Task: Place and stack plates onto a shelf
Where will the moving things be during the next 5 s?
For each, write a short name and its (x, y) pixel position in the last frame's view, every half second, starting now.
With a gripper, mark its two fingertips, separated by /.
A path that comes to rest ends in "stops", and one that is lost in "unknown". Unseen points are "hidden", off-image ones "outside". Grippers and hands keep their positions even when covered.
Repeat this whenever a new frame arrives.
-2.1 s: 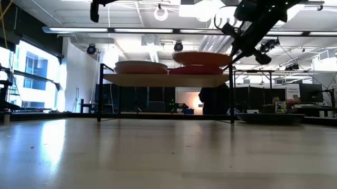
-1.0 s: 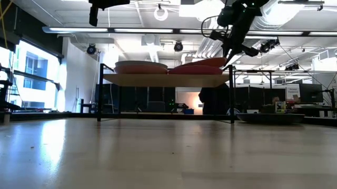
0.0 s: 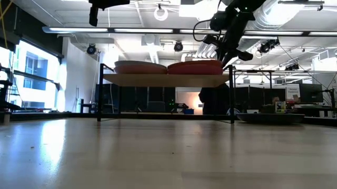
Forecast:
robot's left gripper: (130, 2)/(130, 2) (130, 2)/(130, 2) (130, 2)/(130, 2) (130, 2)/(130, 2) (130, 2)/(130, 2) (130, 2)/(130, 2) (128, 5)/(128, 5) outside outside outside outside
robot's right gripper: (218, 70)/(219, 70) (217, 68)/(223, 70) (222, 61)/(228, 64) (240, 59)/(241, 59) (227, 61)/(227, 61) (222, 68)/(222, 68) (222, 70)/(222, 70) (243, 54)/(243, 54) outside outside outside

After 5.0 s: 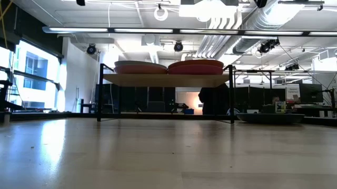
robot's right gripper: outside outside (241, 13)/(241, 13) (298, 60)/(298, 60) (287, 88)/(290, 89) (290, 107)/(303, 111) (293, 110)/(306, 114) (287, 115)/(300, 119) stops

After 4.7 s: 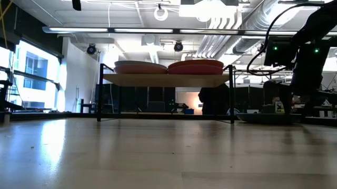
dark green plate: (270, 118) (269, 118) (267, 118) (265, 118) (263, 116) (261, 114) (260, 110) (262, 94) (245, 74) (227, 53) (215, 31)
robot's right gripper: (289, 116)/(299, 119) (287, 116)/(298, 119) (287, 116)/(297, 119) (289, 117)/(295, 118) (292, 117)/(292, 117) (291, 117)/(291, 117) (288, 101)/(288, 101) (293, 85)/(293, 85) (287, 58)/(287, 58) (254, 48)/(254, 48) (233, 37)/(233, 37)

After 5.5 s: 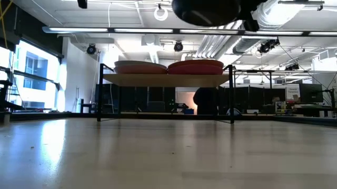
dark green plate: (206, 8) (212, 0) (215, 1) (216, 3) (210, 3) (209, 5) (207, 7) (206, 7) (206, 7) stops
robot's left gripper: outside outside outside (134, 3)/(134, 3) (134, 5)/(134, 5) (134, 5)/(134, 5) (124, 3)/(124, 3) outside stops
robot's right gripper: (223, 25)/(223, 25) (225, 10)/(225, 10) (228, 15)/(228, 15) (228, 29)/(228, 29) (226, 29)/(226, 29) (226, 29)/(226, 29) (225, 31)/(225, 31) stops

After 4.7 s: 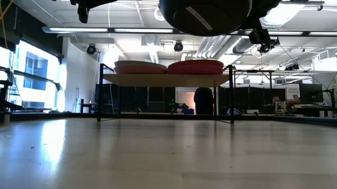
dark green plate: (205, 7) (203, 10) (198, 9) (191, 3) (203, 21) (194, 50) (199, 57) (200, 60) (197, 61) stops
robot's right gripper: (225, 32)/(225, 32) (225, 33)/(225, 33) (224, 34)/(224, 34) (208, 14)/(208, 14) (227, 24)/(227, 24) (215, 49)/(215, 49) (220, 56)/(220, 56) (222, 58)/(222, 58) (217, 66)/(217, 66) stops

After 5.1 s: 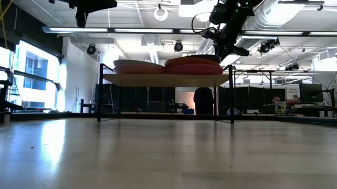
robot's left gripper: (117, 4)/(117, 4) (117, 4)/(117, 4) (117, 4)/(117, 4) (117, 5)/(117, 5) outside outside outside outside outside outside outside
robot's right gripper: (215, 65)/(215, 65) (215, 65)/(215, 65) (212, 62)/(220, 66) (233, 50)/(242, 55) (240, 22)/(244, 34) outside/(231, 4) outside outside outside outside outside

